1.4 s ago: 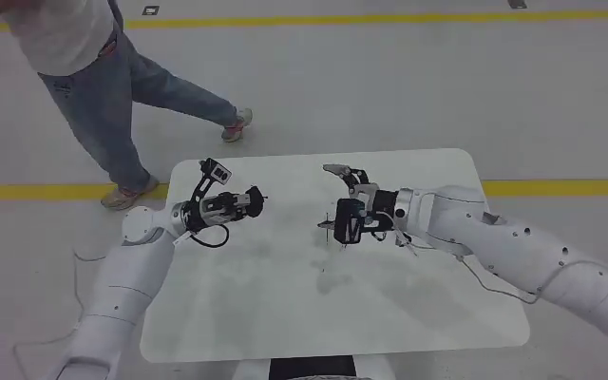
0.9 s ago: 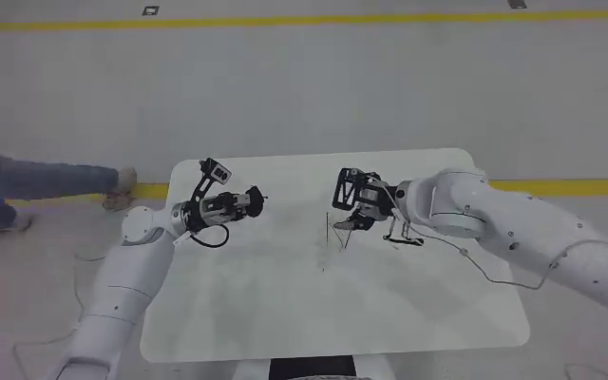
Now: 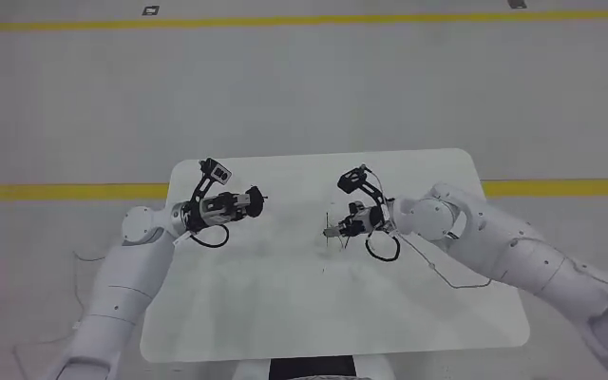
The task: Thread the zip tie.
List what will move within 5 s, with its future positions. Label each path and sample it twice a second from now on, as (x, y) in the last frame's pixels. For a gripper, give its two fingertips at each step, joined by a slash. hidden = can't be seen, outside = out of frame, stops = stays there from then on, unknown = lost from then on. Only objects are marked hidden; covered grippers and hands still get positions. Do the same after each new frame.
robot's right gripper: (324, 235)/(354, 212) (318, 253)/(346, 236) (304, 234)/(335, 224) (303, 232)/(335, 225) (303, 229)/(336, 223) (308, 232)/(336, 226) (323, 230)/(326, 230) (322, 230)/(329, 229) (322, 228)/(332, 226) (323, 229)/(332, 227) (326, 226)/(327, 226)

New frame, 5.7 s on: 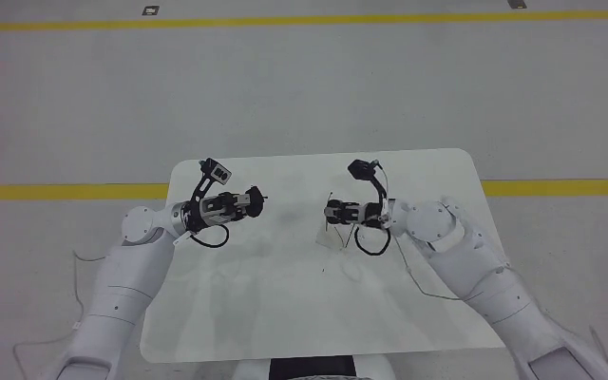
black zip tie: (327, 210) (320, 211) (306, 190) (288, 194) (272, 197) (271, 197) (273, 199) (276, 202) stops
black zip tie: (255, 199) (255, 199) (259, 208) (267, 216) (276, 223) (274, 223) (271, 224) stops
robot's left gripper: (264, 197)/(264, 197) (264, 197)/(264, 197) (269, 204)/(269, 204) (278, 214)/(277, 213) (286, 220)/(286, 220) (282, 220)/(282, 219) (279, 221)/(278, 221) stops
robot's right gripper: (324, 211)/(324, 211) (317, 211)/(317, 211) (302, 193)/(302, 192) (284, 197)/(284, 197) (268, 201)/(268, 201) (266, 201)/(266, 200) (273, 200)/(273, 199) (271, 204)/(271, 203) stops

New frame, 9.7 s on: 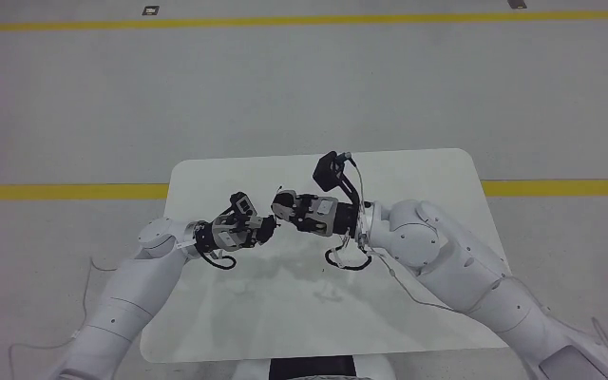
black zip tie: (275, 206) (271, 208) (272, 207) (268, 210) (266, 212) (266, 212) (266, 212) (266, 212) (262, 217) (255, 223) (255, 220)
black zip tie: (268, 227) (268, 227) (268, 227) hidden hidden hidden hidden hidden (253, 237) hidden (253, 237)
robot's left gripper: (277, 224)/(276, 223) (277, 224)/(276, 223) (277, 224)/(276, 223) (277, 224)/(276, 223) (277, 224)/(276, 223) (277, 224)/(276, 223) (278, 225)/(278, 224) (264, 234)/(264, 233) stops
robot's right gripper: (271, 208)/(271, 207) (265, 210)/(266, 210) (268, 208)/(268, 207) (261, 213)/(262, 213) (261, 213)/(262, 213) (261, 213)/(262, 213) (261, 213)/(262, 213) (261, 213)/(262, 213) (260, 217)/(260, 216) (251, 223)/(251, 223) (250, 221)/(250, 220)

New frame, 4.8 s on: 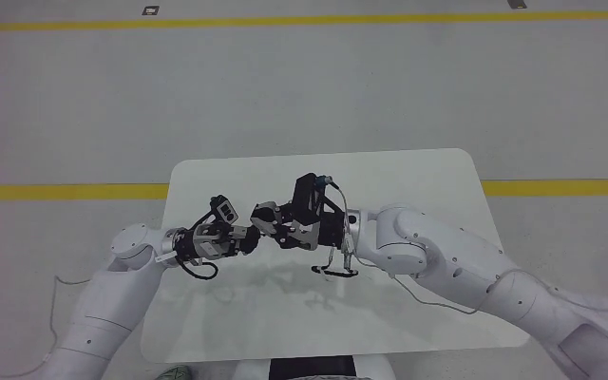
black zip tie: (254, 219) (256, 220) (258, 221) (260, 222) (260, 223) (260, 223) (261, 224) stops
robot's right gripper: (250, 221)/(251, 220) (252, 223)/(252, 222) (257, 220)/(257, 220) (256, 223)/(256, 223) (255, 223)/(256, 223) (255, 225)/(256, 224) (259, 227)/(259, 226) (261, 227)/(261, 226) (260, 231)/(260, 230) (261, 253)/(277, 204) (277, 256)/(299, 195)

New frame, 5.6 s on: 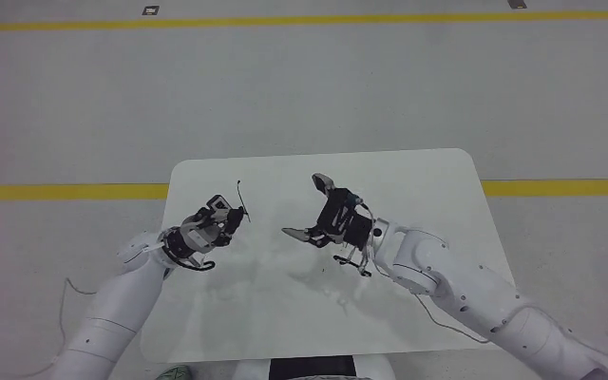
black zip tie: (242, 200) (239, 189) (251, 171) (257, 177) (259, 178) (259, 178) (259, 178) (259, 177) (259, 177) (266, 181) (274, 187)
black zip tie: (236, 218) (236, 209) (249, 194) (255, 199) stops
robot's left gripper: (244, 213)/(244, 213) (242, 203)/(242, 202) (255, 185)/(254, 185) (261, 191)/(260, 191) stops
robot's right gripper: (282, 236)/(315, 176) (282, 230)/(320, 170) (272, 234)/(309, 173) (272, 234)/(307, 173) (274, 219)/(294, 186) (268, 216)/(283, 191) (265, 209)/(276, 191) (265, 204)/(272, 192) (267, 196)/(268, 195) (276, 196)/(276, 195) (290, 193)/(290, 193)

